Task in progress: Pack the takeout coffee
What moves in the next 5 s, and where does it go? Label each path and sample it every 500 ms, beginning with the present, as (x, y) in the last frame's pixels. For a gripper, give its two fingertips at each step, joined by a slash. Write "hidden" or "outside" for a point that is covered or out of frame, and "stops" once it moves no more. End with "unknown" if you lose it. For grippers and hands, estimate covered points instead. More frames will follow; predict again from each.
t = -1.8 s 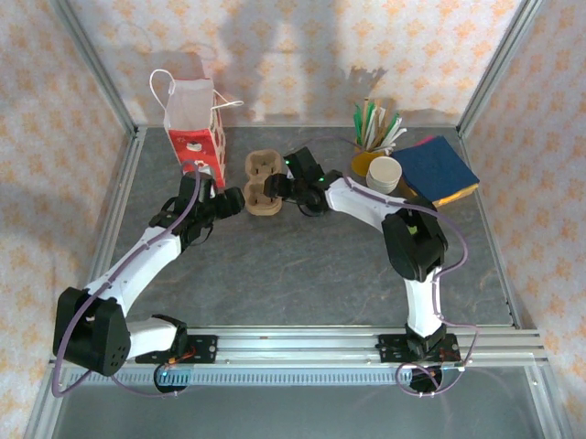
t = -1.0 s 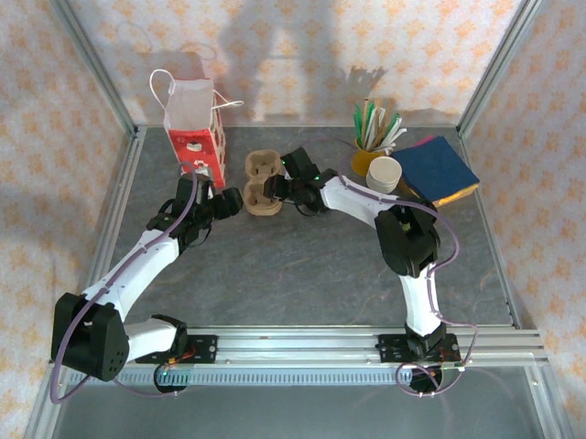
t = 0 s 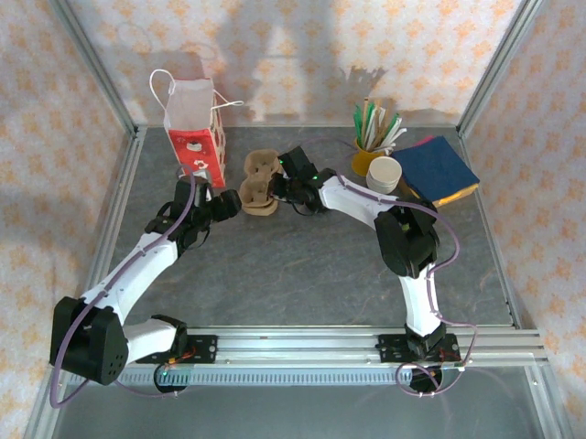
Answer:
brown pulp cup carrier: (260, 179) (256, 175) (257, 154) (254, 149) (252, 147) (250, 147) (249, 147) (261, 164) (273, 180) (283, 193) (284, 194)
robot's left gripper: (211, 206)/(234, 198) (208, 202)/(231, 194) (209, 193)/(231, 184) (219, 186)/(231, 178) (234, 183)/(240, 178) (236, 179)/(238, 176) (236, 178)/(236, 178) (246, 176)/(246, 176) (254, 199)/(254, 199) (257, 202)/(257, 202) (259, 203)/(260, 203)
robot's right gripper: (271, 192)/(275, 193) (269, 188)/(269, 188) (269, 168)/(269, 168) (270, 169)/(270, 169) (267, 168)/(267, 168) (268, 168)/(268, 168) (270, 167)/(276, 169) (295, 153)/(314, 149) (277, 176)/(298, 162) (278, 192)/(298, 172) (283, 194)/(302, 174)

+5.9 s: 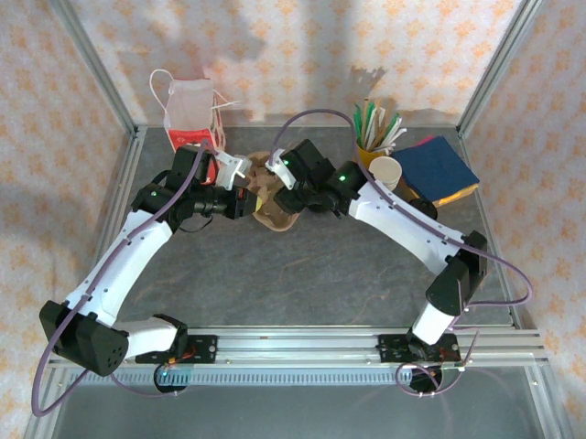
brown pulp cup carrier: (285, 195) (285, 195) (285, 196) (289, 199) (293, 206) (293, 209) (293, 211) (292, 212) (302, 211) (313, 211) (316, 206)
red paper bag: (195, 134) (195, 134) (195, 134) (195, 134) (195, 134) (195, 134) (196, 134) (196, 134) (198, 170) (201, 206) (227, 223)
robot's left gripper: (259, 202)/(259, 202) (259, 202)/(259, 202) (257, 202)/(261, 203) (232, 181)/(252, 184) (142, 103)/(169, 92) (149, 112)/(172, 105) (161, 116)/(174, 113) (169, 115)/(170, 115) (154, 136)/(155, 135) (175, 199)/(176, 199) (202, 219)/(203, 219)
robot's right gripper: (283, 197)/(297, 183) (282, 197)/(297, 181) (285, 195)/(294, 185) (290, 198)/(298, 190) (293, 207)/(301, 200) (293, 212)/(301, 205) (291, 214)/(298, 207) (291, 214)/(298, 207) (295, 211)/(304, 205) (311, 212)/(319, 205) (315, 208)/(324, 201)

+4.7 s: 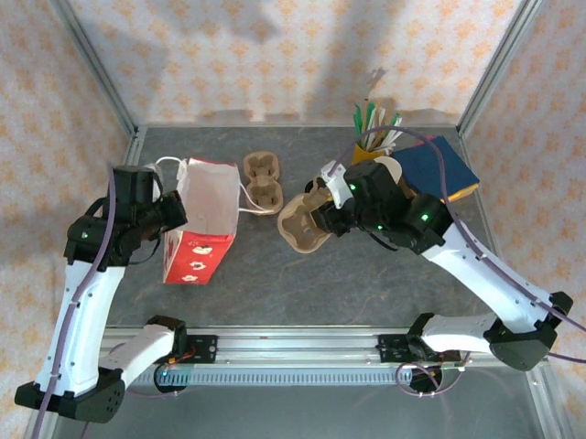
brown pulp cup carrier: (317, 210) (315, 203) (314, 195) (299, 203) (298, 216) (298, 223) (299, 225) (299, 227) (299, 229) stops
red paper bag: (201, 220) (244, 225) (286, 230) (293, 232) (294, 236) stops
robot's left gripper: (178, 208)/(179, 208) (218, 216)/(219, 216) (258, 212)/(258, 212) (269, 217)/(269, 217) (271, 219)/(272, 219) (272, 219)/(272, 219) (272, 218)/(273, 218) stops
robot's right gripper: (315, 212)/(323, 205) (316, 200)/(325, 193) (313, 199)/(322, 191) (297, 207)/(305, 198) (295, 221)/(302, 212) (294, 224)/(301, 216) (299, 224)/(306, 216) (303, 227)/(311, 220) (301, 232)/(308, 225) (299, 235)/(307, 229) (300, 239)/(308, 233)

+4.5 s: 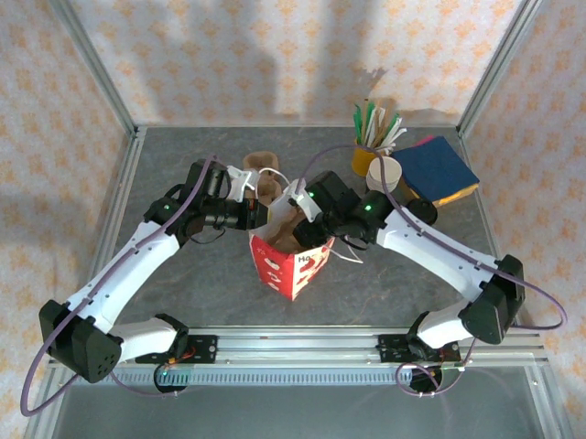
brown pulp cup carrier: (298, 230) (297, 232) (297, 235) (296, 236) (296, 237) (296, 238) (296, 239) (298, 243) (301, 245) stops
robot's left gripper: (270, 215)/(271, 215) (270, 214)/(271, 214) (271, 215)/(272, 215) (271, 214)/(272, 214) (272, 213)/(272, 213) (272, 212)/(273, 212) (272, 212)/(272, 212) (272, 212)/(273, 212) (271, 211)/(272, 211) (262, 204)/(278, 205) (237, 175)/(261, 180)
robot's right gripper: (299, 235)/(307, 229) (300, 239)/(308, 233) (300, 244)/(309, 238) (300, 243)/(309, 237) (295, 242)/(305, 237) (295, 244)/(305, 238) (292, 248)/(305, 239) (288, 244)/(305, 234) (283, 228)/(302, 219) (321, 190)/(345, 194) (342, 195)/(362, 207)

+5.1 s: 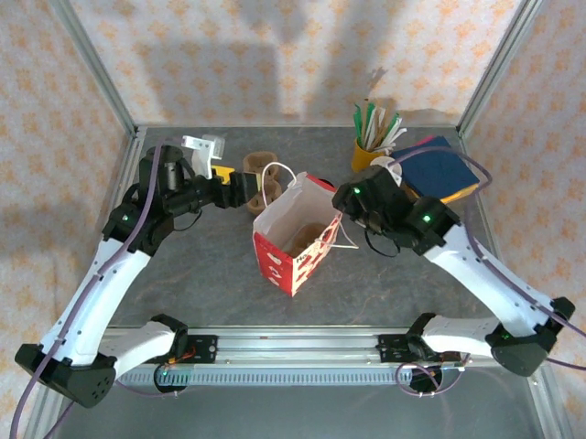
red paper bag: (296, 233) (296, 233) (296, 232) (301, 247) (305, 260) (297, 248) (289, 238) (288, 242) stops
robot's left gripper: (234, 171)/(258, 177) (230, 169)/(256, 175) (230, 169)/(256, 171) (224, 160)/(249, 158) (225, 161)/(250, 158) (224, 153)/(247, 150) (291, 165)/(308, 170) (301, 213)/(308, 216) (298, 230)/(303, 233) (299, 226)/(302, 228) (304, 230)/(308, 232)
robot's right gripper: (341, 197)/(361, 208) (334, 208)/(343, 213) (331, 202)/(332, 202) (328, 214)/(328, 214) (332, 209)/(332, 209) (328, 203)/(328, 203) (332, 202)/(332, 202) (334, 205)/(334, 205) (334, 207)/(334, 207) stops

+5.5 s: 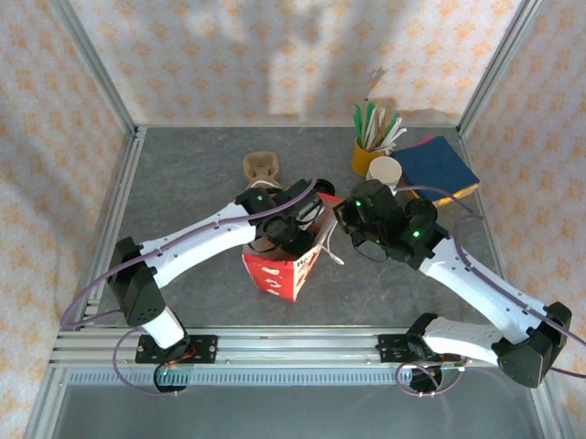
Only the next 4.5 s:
robot's left gripper: (300, 245)/(303, 247) (300, 256)/(302, 257) (301, 267)/(303, 268) (305, 273)/(307, 274) (308, 275)/(310, 275) (312, 272)/(314, 273) (312, 260)/(313, 260) (308, 237)/(310, 238) (314, 225)/(318, 227) (303, 201)/(308, 203)

